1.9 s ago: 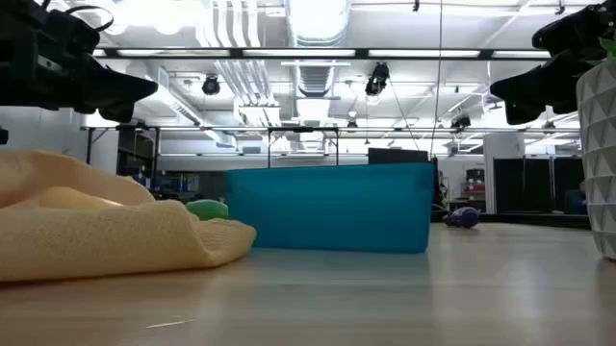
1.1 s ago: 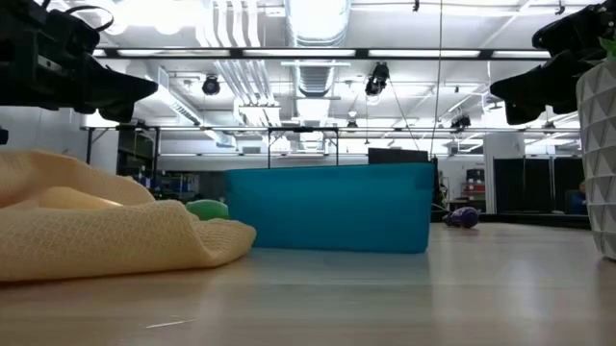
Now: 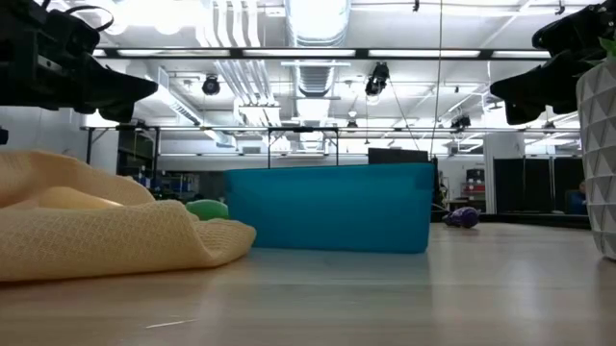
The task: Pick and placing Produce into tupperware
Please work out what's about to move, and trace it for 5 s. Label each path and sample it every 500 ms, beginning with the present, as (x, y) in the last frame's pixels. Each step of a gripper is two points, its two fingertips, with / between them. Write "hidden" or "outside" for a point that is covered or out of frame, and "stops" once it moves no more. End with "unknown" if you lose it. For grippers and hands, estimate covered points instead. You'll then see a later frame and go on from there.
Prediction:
robot's left gripper: (151, 88)/(151, 88) (151, 88)/(151, 88) (151, 88)/(151, 88) (151, 88)/(151, 88) (151, 88)/(151, 88) (151, 88)/(151, 88) (151, 88)/(151, 88) (155, 76)/(154, 75) (157, 53)/(147, 37) (164, 71)/(164, 59) (168, 65)/(167, 55)
robot's right gripper: (490, 92)/(490, 92) (490, 92)/(490, 92) (490, 92)/(490, 92) (490, 92)/(490, 92) (490, 92)/(490, 92) (486, 92)/(486, 92) (486, 93)/(486, 93) (484, 55)/(482, 57) (467, 45)/(462, 64) (455, 59)/(463, 70) (422, 82)/(441, 84)

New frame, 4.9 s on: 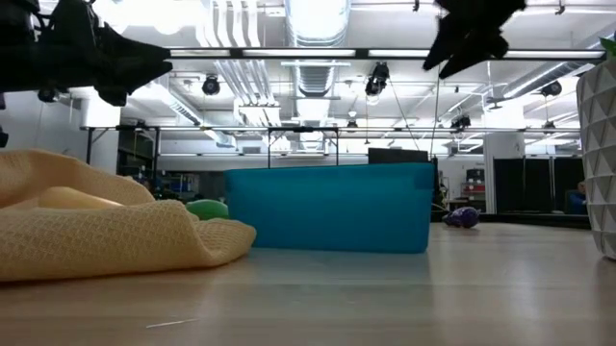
purple toy eggplant: (461, 217) (461, 217) (461, 217) (463, 218) (465, 218) (467, 218) (467, 218) (468, 218) (468, 218) (462, 208) (451, 190)
robot's right gripper: (423, 73)/(439, 78) (435, 129)/(456, 127) (449, 173)/(471, 170) (450, 208)/(472, 203) (451, 228)/(472, 221) (457, 224)/(475, 218) (460, 226)/(476, 221) (463, 226)/(474, 222) (464, 226)/(474, 222) (465, 220)/(474, 216) (453, 217)/(462, 216)

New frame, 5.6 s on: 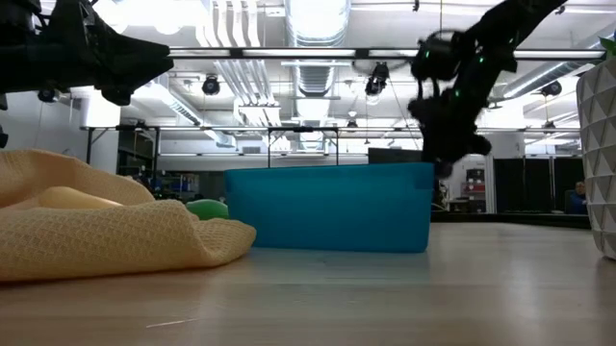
purple toy eggplant: (437, 169) (413, 106) (393, 56) (383, 83) (380, 128) hidden hidden hidden hidden hidden hidden
robot's right gripper: (420, 168)/(429, 173) (390, 79)/(394, 90) (378, 54)/(380, 70) (367, 84)/(370, 100) (359, 129)/(364, 141) (365, 169)/(369, 176) (372, 187)/(376, 191) (376, 204)/(380, 207) (376, 203)/(381, 207) (340, 161)/(346, 170) (299, 102)/(305, 109)

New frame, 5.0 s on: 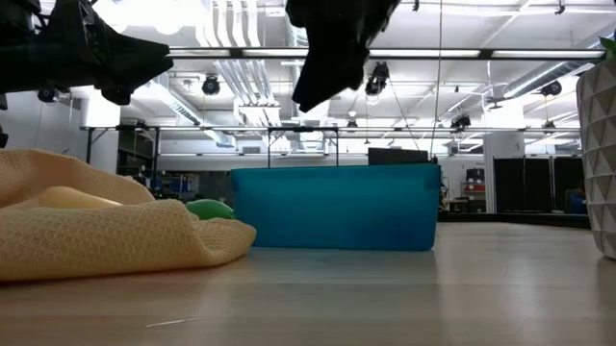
robot's right gripper: (299, 102)/(305, 109) (311, 79)/(316, 82) (368, 106)/(374, 106) (404, 124)/(409, 122) (398, 159)/(402, 160) (396, 178)/(400, 177) (403, 199)/(407, 198) (405, 214)/(408, 212) (405, 213)/(407, 211) (409, 213)/(412, 210) (413, 215)/(416, 213)

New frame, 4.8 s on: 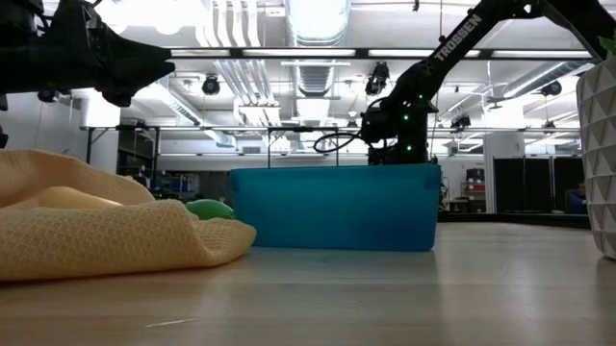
red toy strawberry: hidden hidden hidden (430, 217) hidden hidden (391, 143) (383, 97) (379, 86) (382, 100) (394, 123)
robot's right gripper: (410, 213)/(413, 211) (414, 215)/(416, 213) (415, 215)/(416, 214) (416, 214)/(416, 214) (417, 213)/(417, 213) (399, 193)/(399, 193) (380, 136)/(380, 136) (368, 78)/(368, 78) (365, 79)/(365, 79) (365, 94)/(365, 94) (375, 119)/(375, 119)

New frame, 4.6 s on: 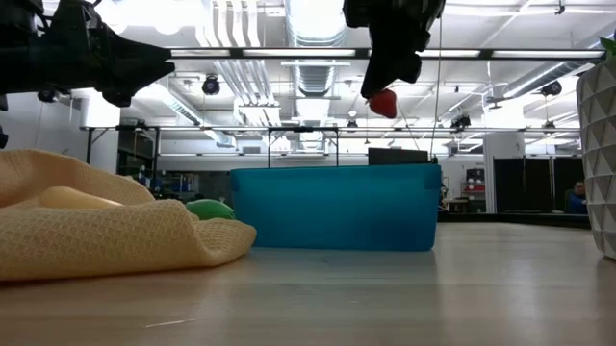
red toy strawberry: (382, 103) (397, 128) hidden hidden hidden hidden hidden hidden hidden hidden hidden
robot's right gripper: (367, 96)/(367, 96) (375, 123)/(375, 123) (378, 156)/(378, 156) (379, 173)/(379, 173) (379, 174)/(379, 174) (379, 173)/(380, 174) (362, 153)/(363, 156) (340, 101)/(339, 108) (355, 134)/(366, 129) (370, 158)/(385, 159) (387, 193)/(404, 193)

